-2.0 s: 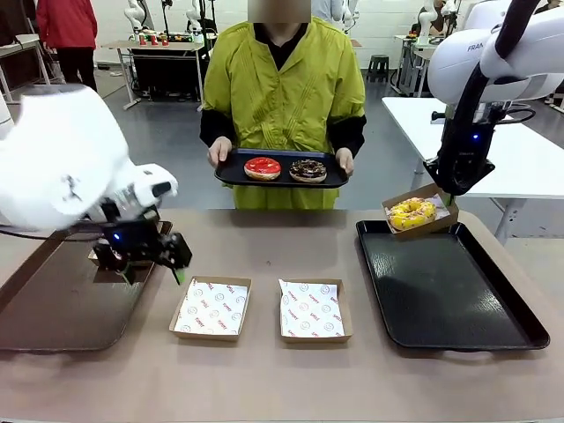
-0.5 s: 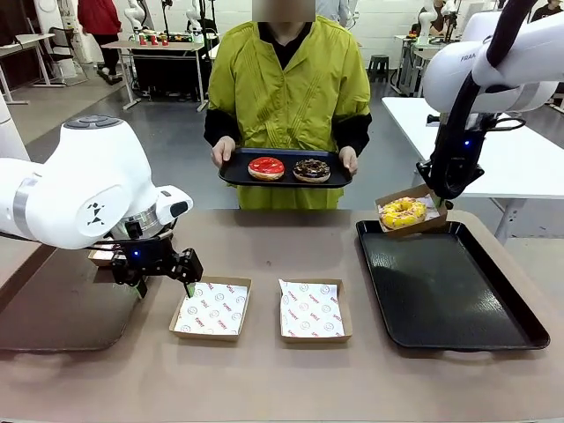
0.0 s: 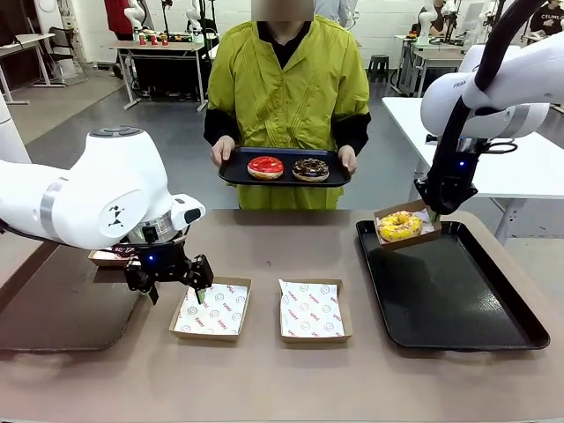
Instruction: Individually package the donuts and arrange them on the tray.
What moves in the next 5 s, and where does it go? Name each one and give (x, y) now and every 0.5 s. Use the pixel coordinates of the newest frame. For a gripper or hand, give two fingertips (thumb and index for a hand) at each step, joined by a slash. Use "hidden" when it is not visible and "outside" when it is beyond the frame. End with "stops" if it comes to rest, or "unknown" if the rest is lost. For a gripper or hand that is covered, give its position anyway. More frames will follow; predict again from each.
yellow frosted donut: (400, 226) (393, 235) (389, 235) (390, 243) stops
paper-lined cardboard box: (407, 225) (400, 234) (396, 234) (397, 243) stops
paper-lined cardboard box: (211, 308) (211, 308) (211, 308) (211, 308) (211, 307) (211, 299) (214, 260) (221, 239) (227, 218) (229, 213) (229, 213)
red frosted donut: (265, 167) (264, 167) (264, 166) (265, 166) (265, 167) (265, 166) (264, 165) (263, 165) (263, 165) (264, 167) (252, 158)
hand on the left: (226, 159)/(221, 167) (226, 158)/(220, 166) (225, 157)/(219, 164) (225, 157)/(220, 164) (227, 158)/(221, 165) (226, 157)/(221, 165) (226, 156)/(220, 163) (238, 148)/(230, 157) (250, 140)/(240, 151) (266, 152)/(259, 161) (259, 147)/(243, 151)
robot's left gripper: (200, 301)/(157, 302) (206, 302)/(163, 304) (196, 306)/(174, 307) (198, 306)/(173, 307) (187, 308)/(184, 308) (185, 305)/(185, 305) (185, 258)/(184, 258) (194, 218)/(194, 218) (200, 209)/(200, 209) stops
robot's right gripper: (434, 219)/(433, 219) (427, 228)/(426, 228) (431, 228)/(412, 226) (437, 228)/(405, 224) (439, 228)/(403, 223) (439, 228)/(403, 223) (472, 214)/(439, 196) (534, 231)/(516, 199) (545, 243)/(544, 208) (544, 249)/(545, 213) (546, 249)/(548, 213)

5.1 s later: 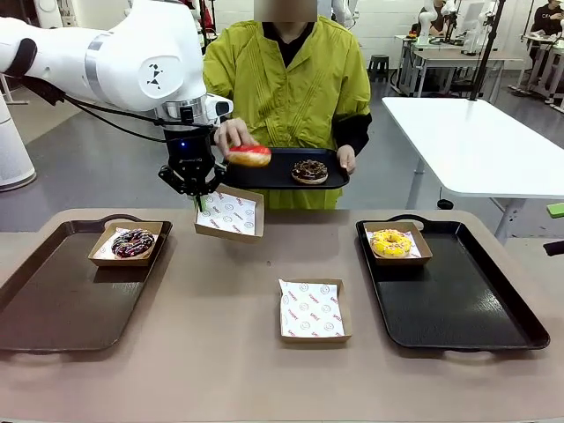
paper-lined cardboard box: (229, 213) (229, 213) (229, 214) (229, 215) (197, 214) (144, 212) (93, 242) (83, 248) (81, 247) (68, 246) (52, 255)
red frosted donut: (248, 156) (238, 206) (237, 210) (236, 214) (206, 216) (155, 215) (106, 243) (96, 252) (94, 251) (81, 249) (61, 257)
chocolate sprinkled donut: (309, 173) (313, 174) (308, 175) (303, 176) (297, 176) (289, 174) (293, 174) (303, 173) (308, 172) stops
small black serving tray: (283, 168) (287, 171) (283, 171) (278, 172) (271, 172) (262, 173) (266, 173) (277, 170) (281, 169) stops
hand on the left: (256, 145)/(238, 147) (256, 193)/(240, 197) (240, 180)/(229, 185) (224, 167)/(219, 172) (211, 163)/(207, 169) (200, 165)/(195, 172) (204, 164)/(199, 171) (217, 161)/(211, 168) (222, 158)/(217, 166) stops
hand on the right: (344, 166)/(349, 174) (346, 167)/(352, 175) (342, 169)/(348, 176) (338, 170)/(344, 178) (331, 169)/(337, 177) (323, 168)/(329, 174) (327, 167)/(333, 174) (338, 166)/(344, 173) (342, 164)/(347, 172) stops
robot's left gripper: (201, 209)/(201, 209) (201, 208)/(201, 208) (201, 208)/(201, 208) (201, 208)/(201, 208) (192, 205)/(191, 204) (123, 203)/(122, 203) (68, 230)/(68, 230) (54, 243)/(53, 243) (55, 242)/(55, 242) (41, 240)/(40, 240) outside
robot's right gripper: (546, 249)/(548, 213) (547, 249)/(548, 213) (547, 249)/(548, 213) (547, 249)/(548, 213) (528, 240)/(521, 208) (459, 220)/(432, 197) (412, 235)/(375, 225) (401, 251)/(364, 243) (401, 250)/(364, 242) (393, 259)/(353, 254) (362, 281)/(319, 277)

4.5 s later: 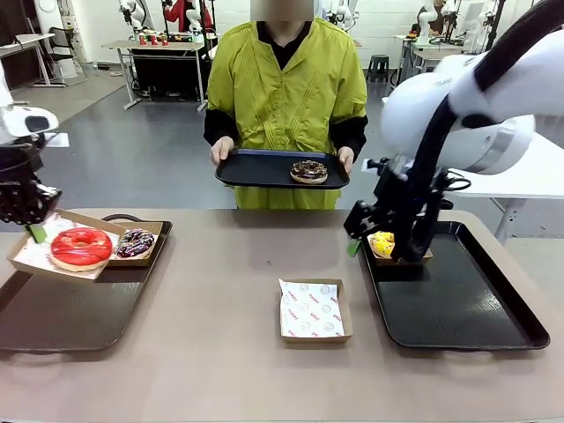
paper-lined cardboard box: (68, 246) (52, 255) (37, 264) (36, 271) (40, 278) (43, 285) (51, 283) (51, 288) stops
paper-lined cardboard box: (315, 310) (315, 310) (315, 310) (315, 310) (315, 310) (315, 310) (315, 310) (315, 310) (308, 310) (305, 297) (301, 276)
red frosted donut: (81, 249) (61, 257) (42, 265) (44, 272) (53, 279) (53, 286) (62, 285) (62, 288) stops
robot's left gripper: (41, 240)/(40, 240) outside outside (7, 265)/(7, 265) (13, 274)/(12, 274) (12, 281)/(12, 281) (23, 279)/(22, 279) (41, 276)/(2, 277) (42, 275)/outside (41, 274)/outside (23, 244)/outside
robot's right gripper: (393, 259)/(353, 254) (362, 281)/(319, 277) (355, 283)/(313, 277) (359, 294)/(316, 287) (362, 311)/(319, 305) (362, 310)/(319, 306) (360, 308)/(317, 304) (354, 310)/(323, 308) (342, 311)/(334, 311) (338, 311)/(338, 311) (334, 275)/(333, 275)

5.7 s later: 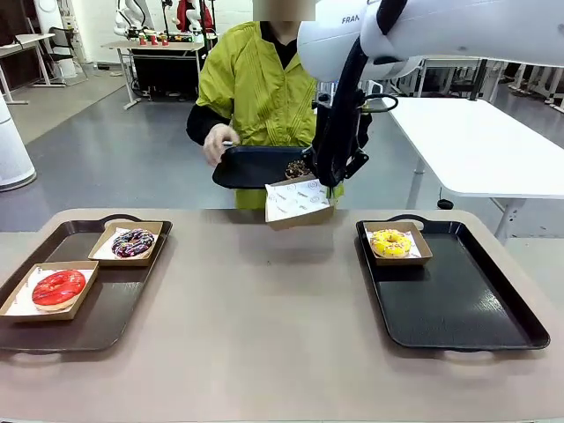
paper-lined cardboard box: (300, 202) (305, 194) (304, 194) (304, 194) (304, 194) (304, 196) (306, 194) (396, 217) (458, 235) (472, 251) (472, 254)
chocolate sprinkled donut: (304, 172) (302, 170) (301, 170) (287, 149) (306, 188) (300, 194) (301, 193) (385, 216) (446, 237) (461, 253) (460, 256)
small black serving tray: (279, 168) (278, 168) (277, 168) (279, 170) (282, 171) (278, 171) (271, 173) (257, 175) (253, 175) (272, 173) (312, 161)
hand on the left: (237, 142)/(221, 161) (309, 152)/(305, 163) (315, 167)/(305, 172) (301, 144)/(293, 153) (322, 177)/(316, 193) (285, 152)/(280, 162) (211, 160)/(205, 172) (198, 166)/(191, 173) (193, 167)/(186, 173) (207, 169)/(204, 178) (257, 161)/(256, 171)
hand on the right: (339, 164)/(345, 172) (338, 163)/(344, 171) (337, 163)/(343, 171) (339, 164)/(345, 172) (341, 164)/(346, 172) (337, 164)/(343, 172) (331, 165)/(337, 173) (321, 168)/(326, 175) (317, 170)/(321, 176) (329, 162)/(333, 167) (351, 145)/(358, 148)
robot's right gripper: (331, 197)/(330, 197) (333, 189)/(333, 189) (332, 189)/(332, 189) (332, 189)/(332, 189) (332, 189)/(332, 189) (332, 189)/(332, 189) (334, 187)/(333, 187) (413, 201)/(412, 201) (491, 229)/(490, 229) (503, 248)/(502, 248) (502, 247)/(501, 247)

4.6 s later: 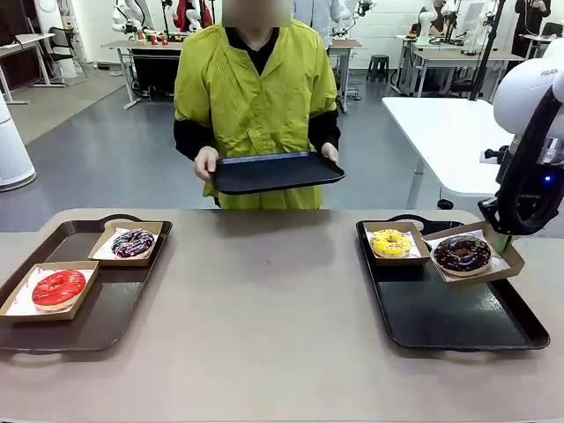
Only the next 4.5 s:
paper-lined cardboard box: (473, 254) (472, 254) (467, 262) (459, 280) (455, 287) stops
chocolate sprinkled donut: (462, 256) (460, 256) (456, 263) (449, 282) (445, 288) stops
small black serving tray: (277, 173) (320, 158) (357, 145) (385, 136) (424, 136) (449, 140) (461, 149) (472, 157) (481, 164) (481, 164)
hand on the left: (211, 170)/(209, 180) (269, 159)/(268, 169) (322, 150)/(322, 159) (375, 146)/(375, 154) (436, 152)/(430, 159) (473, 158)/(468, 165) (480, 166)/(478, 173) (488, 174)/(488, 182) (493, 181)/(496, 189) (493, 181)/(496, 189)
hand on the right: (332, 160)/(337, 165) (355, 141)/(364, 144) (372, 125)/(384, 126) (382, 116)/(394, 115) (401, 118)/(413, 113) (422, 121)/(433, 119) (432, 129)/(440, 125) (441, 137)/(446, 131) (449, 143)/(451, 137) (449, 143)/(451, 137)
robot's right gripper: (501, 249)/(501, 249) (502, 247)/(501, 246) (495, 255)/(494, 255) (486, 275)/(486, 275) (500, 277)/(461, 273) (495, 272)/(466, 269) (504, 270)/(468, 265) outside/(560, 187) outside outside

